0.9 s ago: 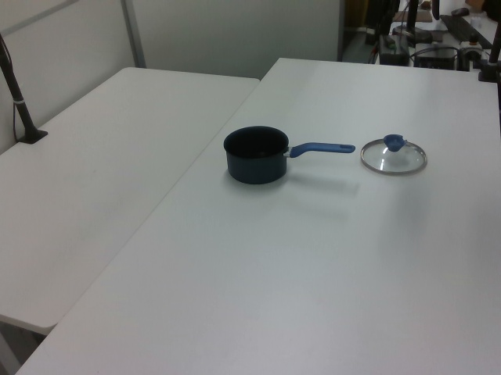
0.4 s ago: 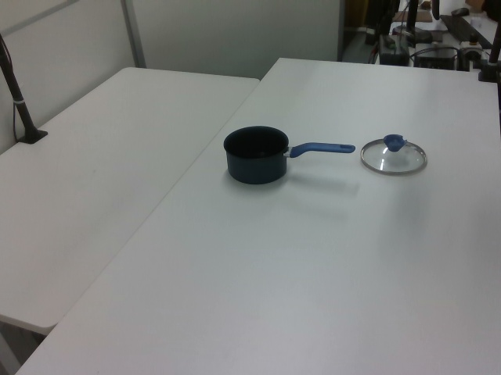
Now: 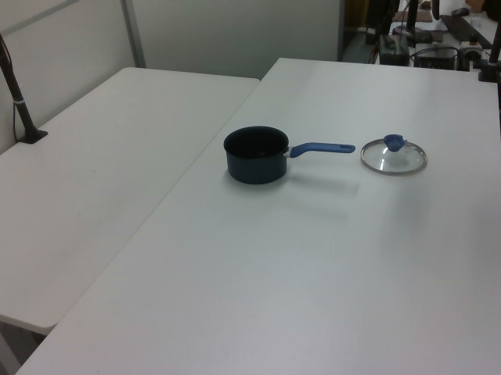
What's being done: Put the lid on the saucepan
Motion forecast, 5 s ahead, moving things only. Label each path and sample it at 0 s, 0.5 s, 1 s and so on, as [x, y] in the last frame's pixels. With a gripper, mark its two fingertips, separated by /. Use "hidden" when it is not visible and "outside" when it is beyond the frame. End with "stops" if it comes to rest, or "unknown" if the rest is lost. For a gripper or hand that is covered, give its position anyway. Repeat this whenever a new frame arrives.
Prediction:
glass lid with blue knob: [394, 155] [394, 155] [394, 155] [393, 154] [393, 151] [396, 127] [373, 98] [314, 106] [283, 116] [269, 121] [262, 124]
gripper: [383, 34]/[370, 45] [394, 61]/[396, 76] [397, 109]/[404, 125] [395, 133]/[403, 149] [396, 140]/[401, 151] [401, 122]/[407, 133] [388, 77]/[389, 87] [323, 94]/[316, 105] [293, 109]/[277, 116] [283, 115]/[263, 118] [275, 121]/[254, 123]

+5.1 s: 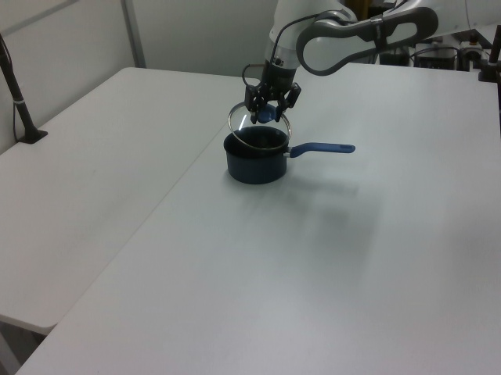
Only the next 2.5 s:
glass lid with blue knob: [260, 125] [260, 128] [260, 135] stops
gripper: [274, 121]/[253, 123] [274, 124]/[253, 125] [274, 129]/[252, 131] [278, 127]/[248, 130] [304, 87]/[272, 91] [362, 49]/[333, 57]

